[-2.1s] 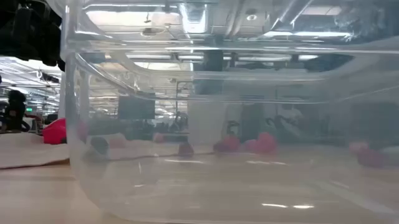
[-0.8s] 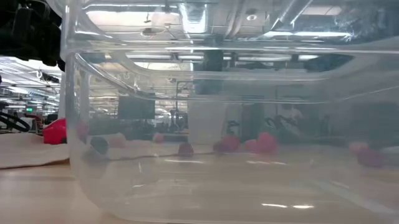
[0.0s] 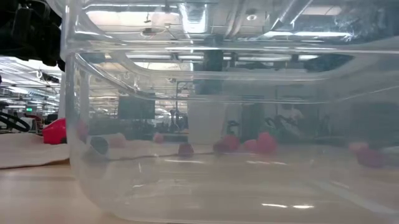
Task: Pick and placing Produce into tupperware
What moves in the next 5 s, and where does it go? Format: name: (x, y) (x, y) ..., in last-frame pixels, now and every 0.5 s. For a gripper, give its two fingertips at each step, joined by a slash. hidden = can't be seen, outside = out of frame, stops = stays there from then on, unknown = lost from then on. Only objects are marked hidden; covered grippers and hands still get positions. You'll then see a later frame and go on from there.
robot's right gripper: (314, 54)/(303, 65) (314, 54)/(303, 65) (314, 54)/(303, 65) (314, 54)/(303, 65) (314, 54)/(303, 65) (314, 54)/(303, 65) (314, 54)/(303, 65) (314, 54)/(303, 65) (318, 17)/(305, 45) (305, 53)/(303, 73) (305, 72)/(302, 89)

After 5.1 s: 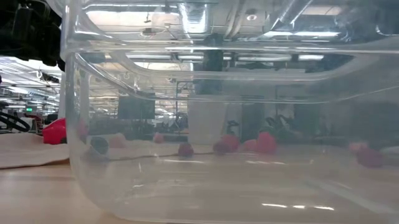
large red strawberry: (266, 143) (266, 143) (266, 143) (266, 143) (264, 142) (261, 142) (249, 109) (249, 89) (277, 119) (305, 149) (324, 160)
robot's left gripper: (103, 59)/(98, 55) (104, 53)/(100, 46) (103, 57)/(99, 51) stops
robot's right gripper: (304, 74)/(303, 91) (293, 86)/(295, 97) (284, 110)/(286, 116) (280, 128)/(284, 128) (282, 128)/(284, 128) (280, 128)/(280, 128) (262, 96)/(262, 96) (263, 31)/(263, 31) outside outside (273, 22)/(269, 31)

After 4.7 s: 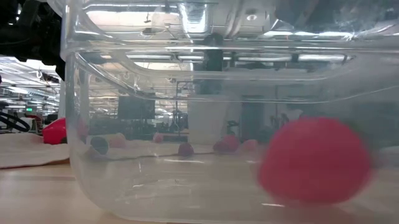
large red strawberry: (316, 161) (330, 160) (342, 159) (344, 160) (345, 161) (345, 161) (345, 161) (345, 161) (345, 161) (338, 160) (330, 160)
clear plastic tupperware: (234, 111) (234, 111) (234, 111) (234, 111) (234, 111) (234, 111) (234, 111) (234, 111) (234, 111) (230, 111) (225, 110)
robot's right gripper: outside/(279, 3) (267, 49)/(267, 52) (289, 105)/(290, 103) (347, 105)/(342, 105) (388, 109)/(377, 113) outside outside/(398, 156) outside outside (373, 157)/(373, 156) (335, 103)/(335, 103)

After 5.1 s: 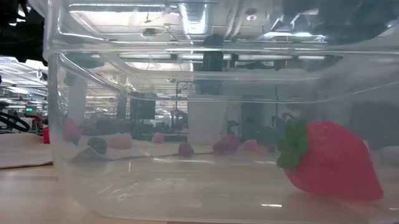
dark red cherry with stem: hidden (254, 22) (240, 104) (226, 168) (233, 169) (249, 170) (244, 170) (238, 170) (235, 169) (239, 170) (238, 170)
robot's right gripper: (327, 86)/(327, 86) (305, 31)/(305, 32) outside/(312, 3) outside/(291, 10) outside/(305, 3) (350, 28)/(350, 30) (361, 77)/(363, 79) (353, 104)/(364, 107) (350, 129)/(365, 128) (349, 142)/(361, 138) (347, 150)/(358, 146)

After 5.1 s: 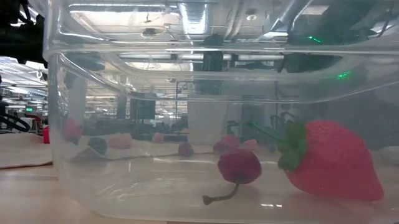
small pinkish strawberry: hidden hidden hidden hidden (280, 35) (273, 46) (265, 46) (264, 120) (270, 158) (276, 159) (276, 159)
robot's right gripper: (346, 150)/(357, 147) (355, 150)/(359, 149) (341, 146)/(344, 146) (309, 97)/(310, 100) (280, 24)/(279, 36) (285, 49)/(282, 63) (276, 50)/(273, 65) (283, 29)/(273, 74) outside/(262, 18) (275, 29)/(276, 42) (253, 45)/(252, 61)

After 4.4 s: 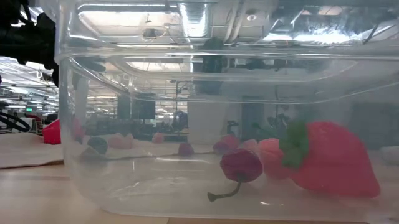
dark blueberry: (99, 146) (99, 146) (99, 146) (99, 146) (99, 146) (99, 146) (99, 146) (99, 146) (105, 145) (138, 145) (146, 146)
bright red strawberry: (63, 131) (63, 131) (63, 131) (63, 131) (63, 131) (63, 131) (63, 131) (63, 131) (66, 132) (73, 132) (72, 132)
robot's left gripper: (104, 69)/(105, 61) (105, 65)/(105, 57) (105, 65)/(105, 57) (106, 60)/(106, 53) (106, 66)/(105, 56) (113, 69)/(111, 62) (118, 81)/(116, 76) (114, 117)/(115, 115) (118, 135)/(120, 136) (121, 139)/(122, 141) (121, 140)/(122, 142)
robot's right gripper: (276, 5)/(274, 25) (257, 54)/(257, 68) (267, 34)/(263, 51) (273, 76)/(278, 85) (273, 93)/(278, 98) (272, 86)/(274, 94) (316, 48)/(302, 63) (336, 40)/(317, 57) (344, 36)/(322, 55) (360, 29)/(331, 50) (359, 29)/(331, 50)

